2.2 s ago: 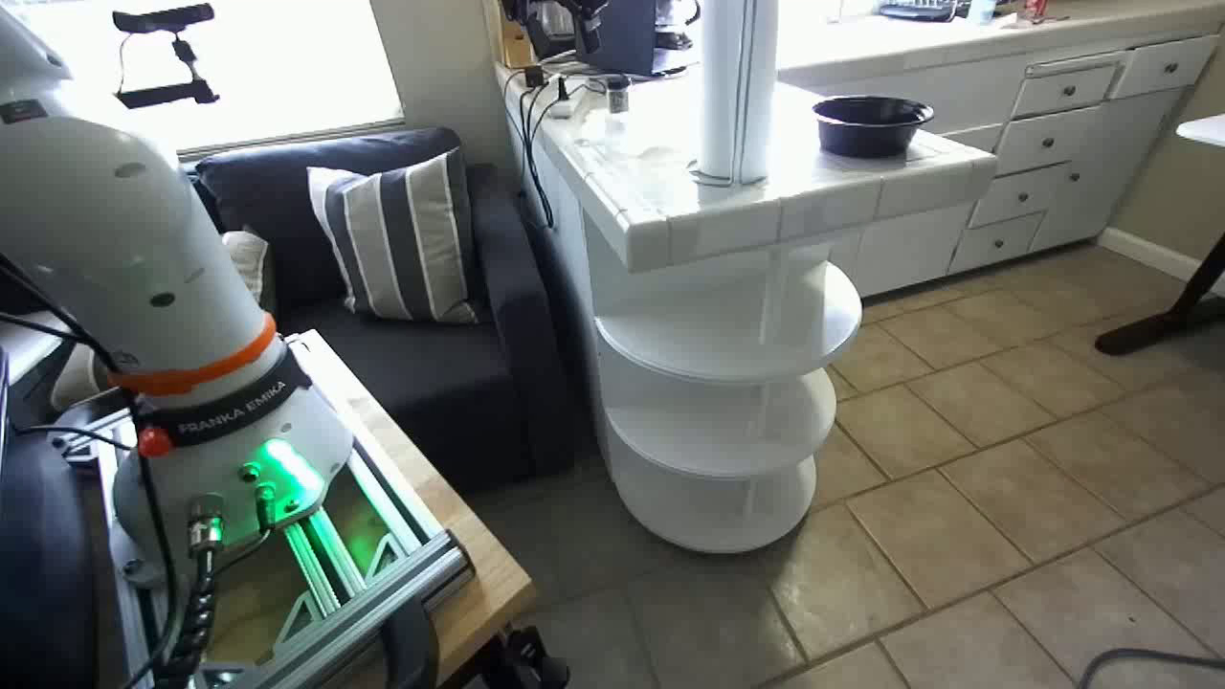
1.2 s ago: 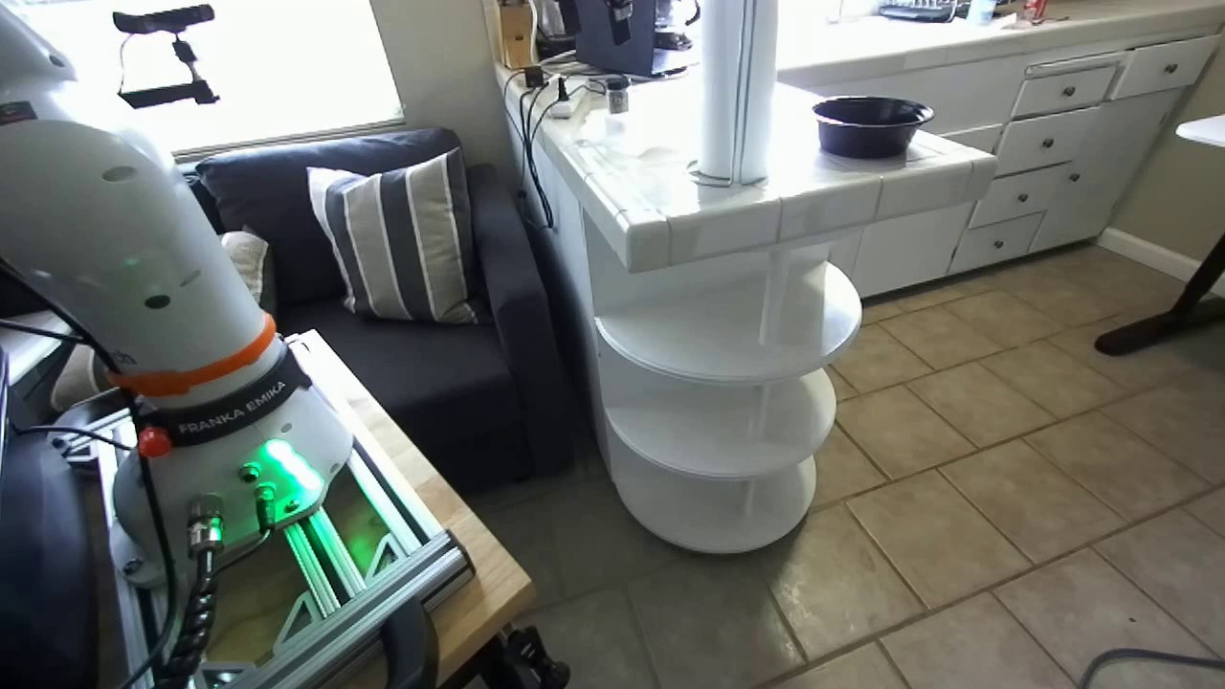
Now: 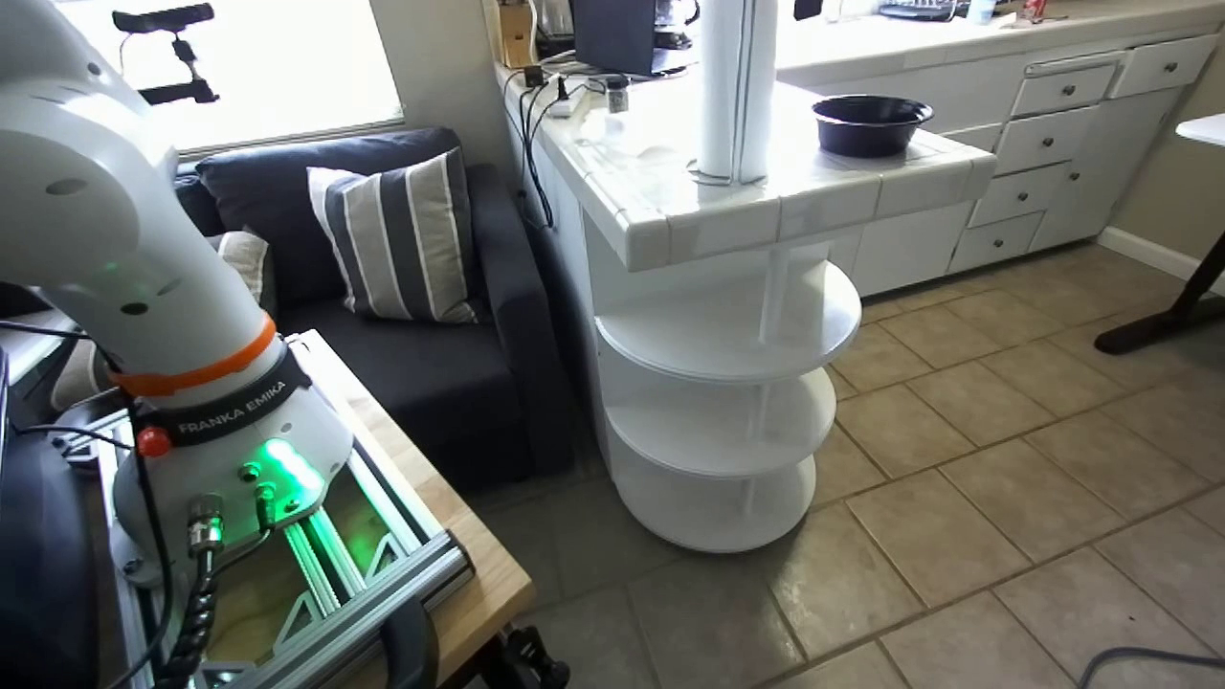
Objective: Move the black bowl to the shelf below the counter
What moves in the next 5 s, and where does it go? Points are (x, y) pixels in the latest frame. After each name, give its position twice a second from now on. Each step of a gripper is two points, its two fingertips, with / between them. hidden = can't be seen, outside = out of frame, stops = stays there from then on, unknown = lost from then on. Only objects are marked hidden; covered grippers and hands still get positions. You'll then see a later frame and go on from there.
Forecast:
gripper: (806, 15)/outside (850, 43)/(816, 3) (880, 64)/(848, 25) (883, 57)/(850, 18) (899, 67)/(879, 27) (884, 127)/(868, 89) (885, 134)/(863, 97) (877, 131)/(853, 91) (883, 144)/(862, 101) (883, 153)/(865, 111) (885, 151)/(878, 133)

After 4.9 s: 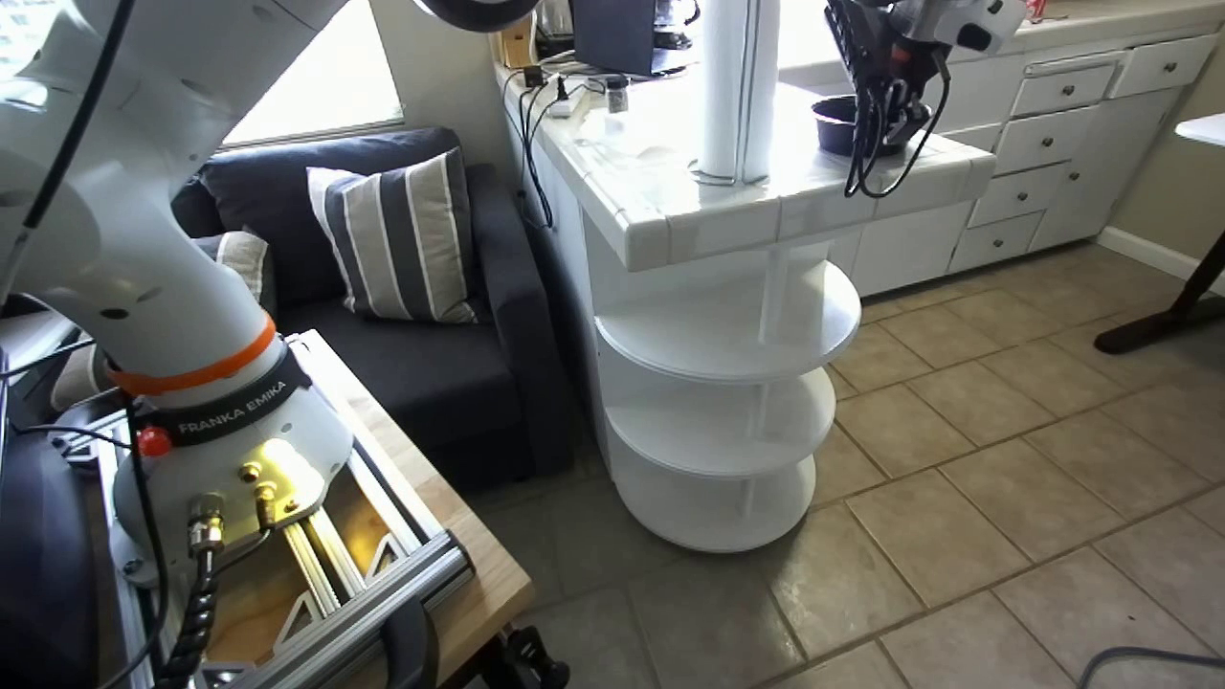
black bowl: (871, 124) (886, 129) (909, 140) (929, 180) (875, 268) (817, 349) (803, 344) (771, 334) (734, 324) (708, 320) (702, 322)
gripper: (883, 153)/(874, 132) (899, 142)/(898, 138) (922, 135)/(921, 131) (943, 177)/(942, 172) (890, 266)/(888, 260) (829, 348)/(827, 341) (828, 337)/(826, 330) (752, 334)/(749, 327) (739, 358)/(736, 352) (734, 338)/(732, 332) (730, 342)/(728, 337)

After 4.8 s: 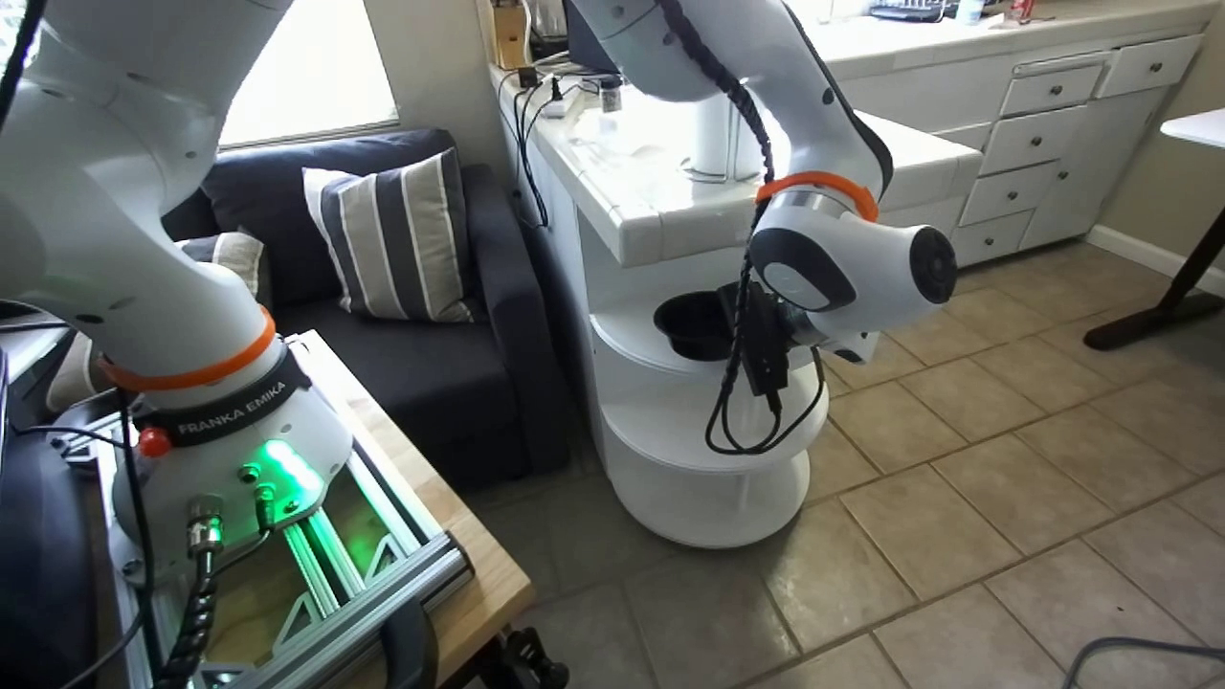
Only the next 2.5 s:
gripper: (731, 342)/(729, 337) (723, 338)/(722, 333) (711, 339)/(706, 327) (730, 356)/(717, 314) (782, 370)/(765, 305) (801, 276)/(775, 219)

